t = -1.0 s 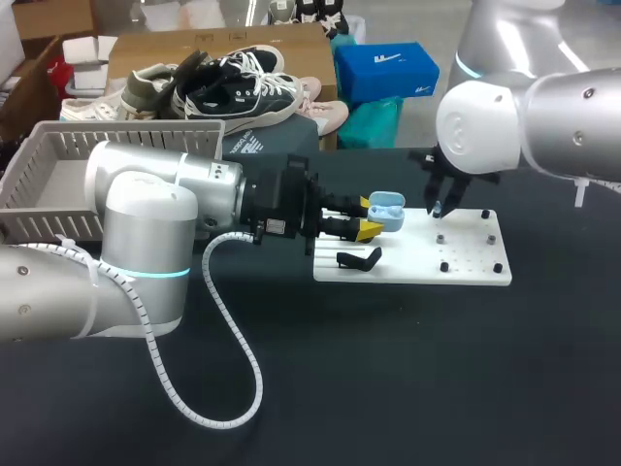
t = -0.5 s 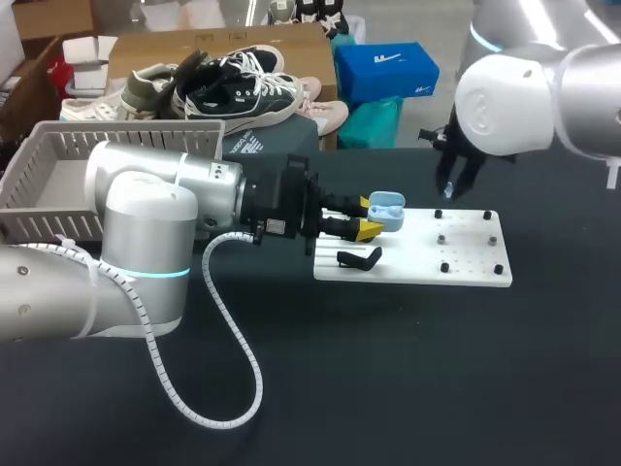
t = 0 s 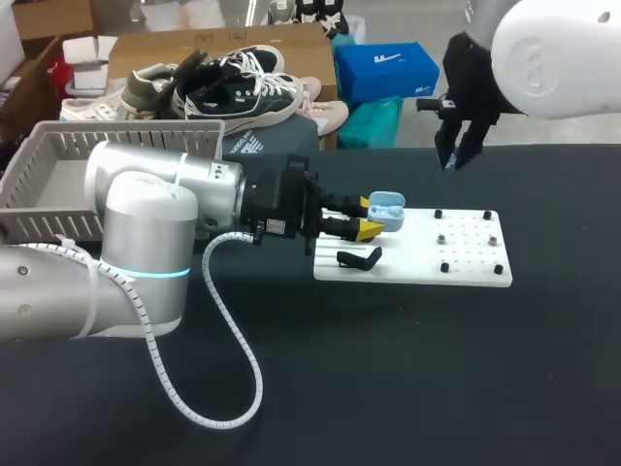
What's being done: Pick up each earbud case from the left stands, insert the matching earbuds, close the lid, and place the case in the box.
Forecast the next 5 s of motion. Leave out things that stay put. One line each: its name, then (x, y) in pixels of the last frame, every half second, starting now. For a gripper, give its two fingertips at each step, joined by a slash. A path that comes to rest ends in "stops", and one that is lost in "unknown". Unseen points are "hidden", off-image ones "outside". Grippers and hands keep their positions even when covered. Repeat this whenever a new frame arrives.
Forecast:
light blue earbud: (451, 161) (424, 182) (399, 191) (390, 194) (384, 199) (383, 205) (382, 209) stops
robot's right gripper: (446, 165)/(456, 165) (417, 187)/(427, 184) (394, 194)/(403, 192) (392, 193)/(401, 190) (379, 201)/(387, 198) (377, 204)/(385, 201) (378, 208)/(385, 205) (378, 209)/(385, 206) (377, 209)/(385, 206) (377, 209)/(384, 206) (371, 213)/(388, 206)

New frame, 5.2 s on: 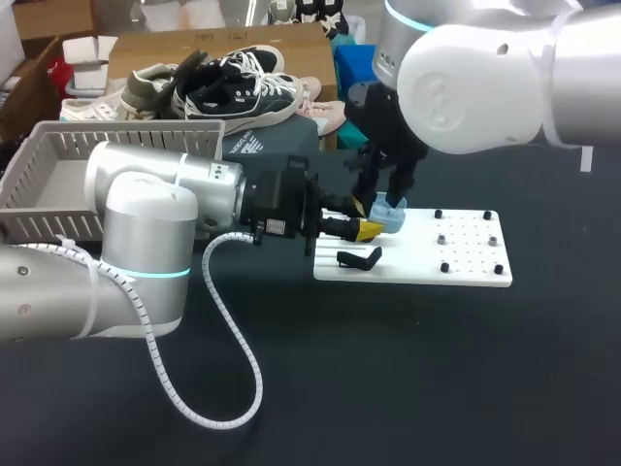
light blue earbud case: (387, 214) (387, 214) (387, 214) (387, 214) (387, 215) (379, 211) (330, 193) (252, 174) (171, 156) (147, 159) (159, 197)
robot's left gripper: (380, 214)/(380, 227) (380, 214)/(380, 227) (380, 214)/(380, 227) (380, 214)/(380, 227) (380, 214)/(380, 227) (380, 214)/(380, 227) (328, 194)/(330, 206) (230, 166)/(236, 176) (164, 161)/(173, 166) (134, 156)/(145, 159) (144, 135)/(173, 145)
robot's right gripper: (366, 213)/(389, 204) (371, 193)/(423, 180) (393, 174)/(450, 168) (389, 183)/(444, 178) (393, 195)/(448, 191) (397, 187)/(453, 182) (412, 189)/(469, 185) stops

